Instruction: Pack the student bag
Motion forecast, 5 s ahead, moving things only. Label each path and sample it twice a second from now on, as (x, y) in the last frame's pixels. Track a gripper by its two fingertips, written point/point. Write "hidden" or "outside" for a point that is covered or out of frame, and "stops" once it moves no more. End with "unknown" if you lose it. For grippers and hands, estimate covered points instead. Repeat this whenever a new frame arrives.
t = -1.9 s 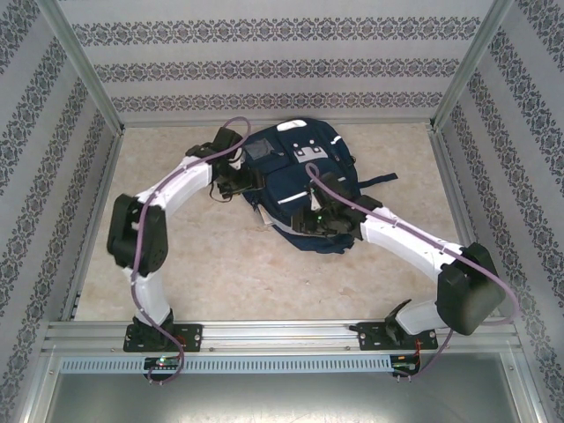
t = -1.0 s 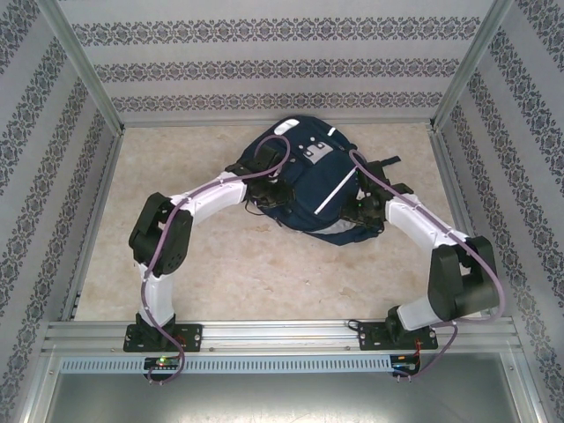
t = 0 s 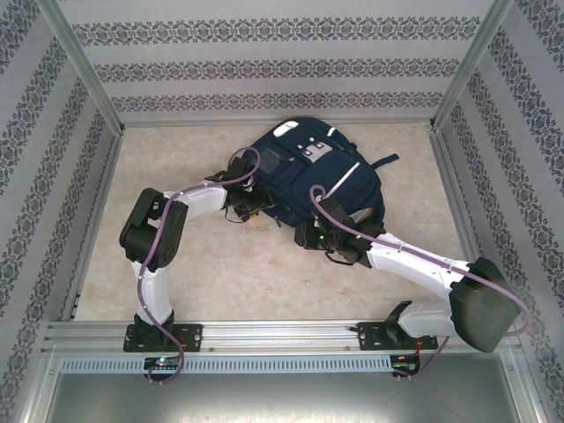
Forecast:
robot's left gripper: (258, 213)/(273, 205) (274, 197)/(274, 197) (276, 202)/(276, 202) (275, 202)/(276, 202) (279, 203)/(279, 203) (278, 204)/(279, 204) (283, 209)/(284, 208) (286, 211)/(286, 211) (292, 214)/(293, 214) stops
robot's right gripper: (298, 234)/(305, 235) (299, 231)/(307, 232) (294, 234)/(299, 235) (307, 224)/(309, 224) (317, 218)/(321, 218) (306, 227)/(310, 227) (326, 216)/(330, 217) (328, 213)/(337, 215) (345, 221)/(350, 227) (337, 222)/(339, 228) (338, 216)/(339, 219)

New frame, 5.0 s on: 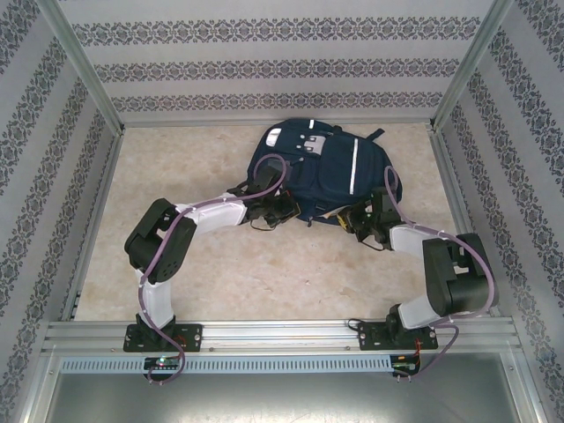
navy blue backpack: (323, 170) (322, 168) (322, 168) (322, 168) (323, 169) (320, 171) (305, 176) (295, 177) (291, 177) (287, 177) (285, 179)
robot's left gripper: (297, 214)/(298, 214) (299, 214)/(300, 214) (301, 214)/(301, 213) (300, 213)/(301, 213) (301, 213)/(301, 213) (298, 210)/(299, 210) (252, 202)/(252, 202) (262, 210)/(275, 200) (297, 227)/(313, 213) (298, 223)/(299, 223) (229, 210)/(229, 210)
robot's right gripper: (339, 215)/(340, 217) (335, 210)/(338, 216) (314, 225)/(322, 227) (305, 223)/(315, 222) (313, 220)/(314, 220) (326, 221)/(327, 221) (350, 227)/(351, 227) (316, 229)/(317, 229) (307, 231)/(308, 231) (313, 229)/(314, 229) (342, 219)/(343, 219)

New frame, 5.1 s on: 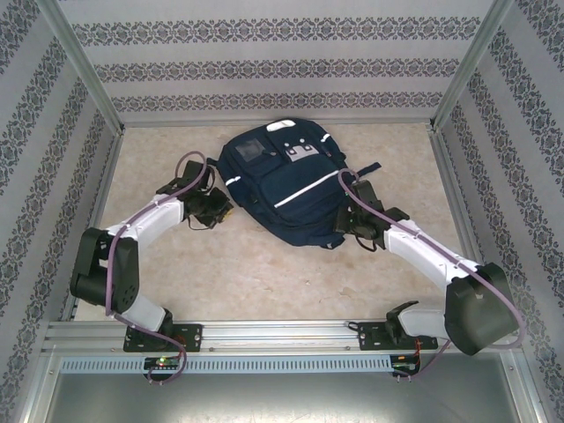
navy blue backpack: (285, 181) (282, 183) (282, 183) (282, 183) (282, 183) (280, 181) (280, 181) (283, 183) (287, 185) (273, 185) (268, 185)
robot's left gripper: (230, 213)/(231, 211) (290, 231)/(308, 211) (294, 231)/(310, 212) (287, 230)/(302, 211) (295, 243)/(309, 218) (300, 226)/(300, 226) (262, 215)/(262, 215) (235, 214)/(235, 214) (228, 216)/(233, 210) (249, 222)/(264, 215) (259, 221)/(280, 226)
robot's right gripper: (342, 220)/(343, 220) (319, 223)/(320, 223) (318, 224)/(319, 224) (321, 221)/(322, 221) (316, 222)/(317, 222) (319, 223)/(320, 224) (328, 209)/(329, 209) (334, 199)/(335, 199) (348, 195)/(349, 196) (301, 216)/(302, 216) (298, 215)/(299, 215)

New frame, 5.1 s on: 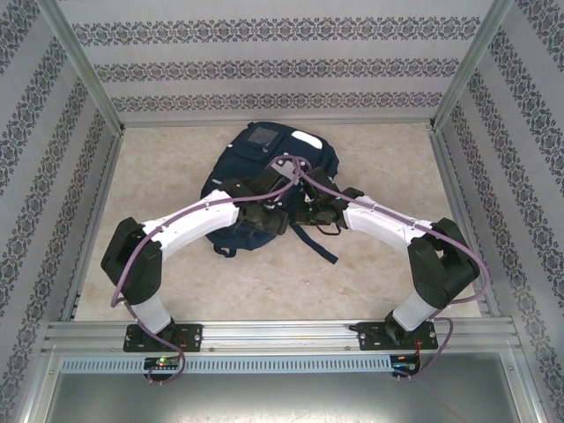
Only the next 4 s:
navy blue backpack: (268, 185) (275, 184) (281, 184) (285, 186) (284, 194) (281, 212) (280, 217) stops
robot's left gripper: (261, 221)/(280, 227) (270, 220)/(270, 220) (250, 217)/(263, 221) (218, 224)/(241, 219) (246, 229)/(247, 229) (228, 263)/(242, 259) (172, 201)/(204, 190) (149, 211)/(179, 204) (166, 207)/(195, 205)
robot's right gripper: (297, 215)/(298, 215) (307, 214)/(308, 214) (322, 199)/(336, 203) (319, 203)/(338, 208) (322, 200)/(344, 207) (336, 192)/(365, 200) (359, 201)/(392, 203) (374, 195)/(406, 199) (367, 191)/(397, 193)

